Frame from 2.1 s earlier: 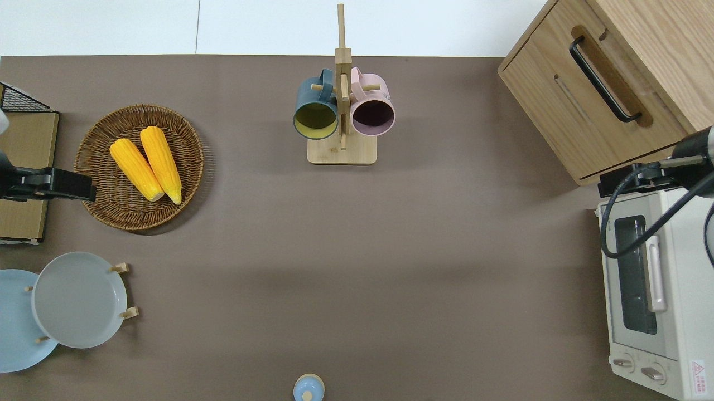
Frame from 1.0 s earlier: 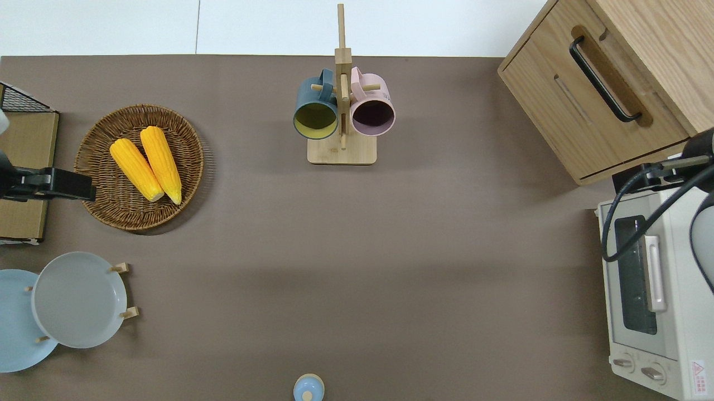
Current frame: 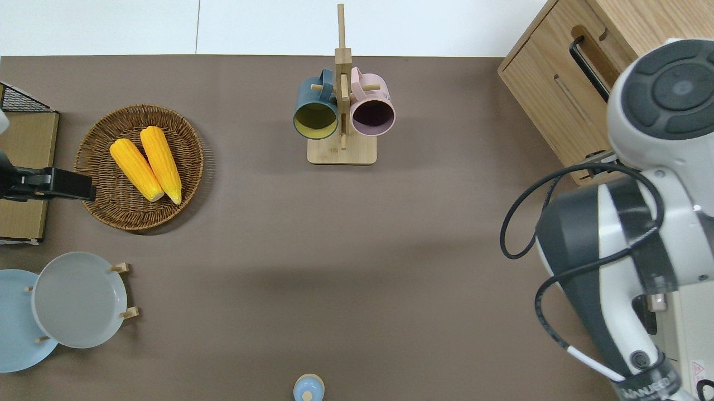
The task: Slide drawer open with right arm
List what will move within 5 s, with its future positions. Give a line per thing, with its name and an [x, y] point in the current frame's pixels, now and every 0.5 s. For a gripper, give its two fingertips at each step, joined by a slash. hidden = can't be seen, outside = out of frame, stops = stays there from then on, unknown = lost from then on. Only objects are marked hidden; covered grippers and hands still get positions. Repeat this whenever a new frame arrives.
wooden drawer with black handle: [673, 47] [673, 47] [673, 47] [673, 47] [673, 47] [673, 47] [673, 47] [673, 47] [673, 47] [667, 50] [657, 56]
right gripper: [589, 160]/[589, 172] [701, 98]/[695, 108] [640, 65]/[635, 74] [619, 71]/[613, 78] [606, 64]/[599, 73] [606, 64]/[598, 73] [607, 66]/[598, 75] [611, 68]/[602, 76] [609, 71]/[602, 78] [601, 77]/[596, 82] [590, 84]/[586, 88]

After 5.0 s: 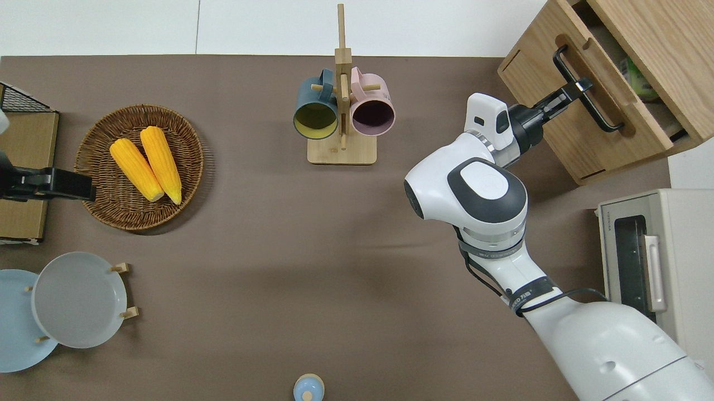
wooden drawer with black handle: [657, 56] [627, 74] [598, 91] [573, 106] [552, 120] stops
small green carton: [641, 79] [611, 96] [582, 114] [558, 129] [538, 144] [538, 144] [538, 144] [538, 144] [538, 144] [538, 144] hidden
right gripper: [590, 84]/[586, 88] [556, 103]/[552, 108] [523, 122]/[519, 127] [496, 138]/[492, 144] [472, 155]/[470, 160] [471, 155]/[468, 161] [464, 156]/[462, 164] [457, 160]/[455, 168] [455, 164]/[451, 172] [453, 166]/[449, 174] [484, 166]/[481, 175]

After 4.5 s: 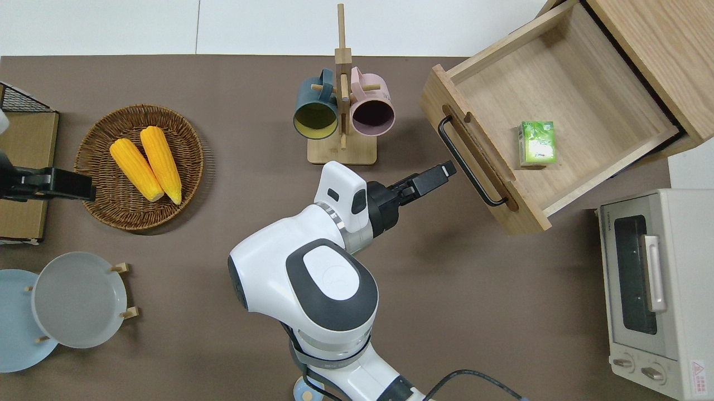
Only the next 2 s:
right gripper: [453, 166]/[448, 174] [486, 166]/[483, 175] [520, 167]/[517, 177] [495, 181]/[495, 192] [552, 169]/[552, 181]

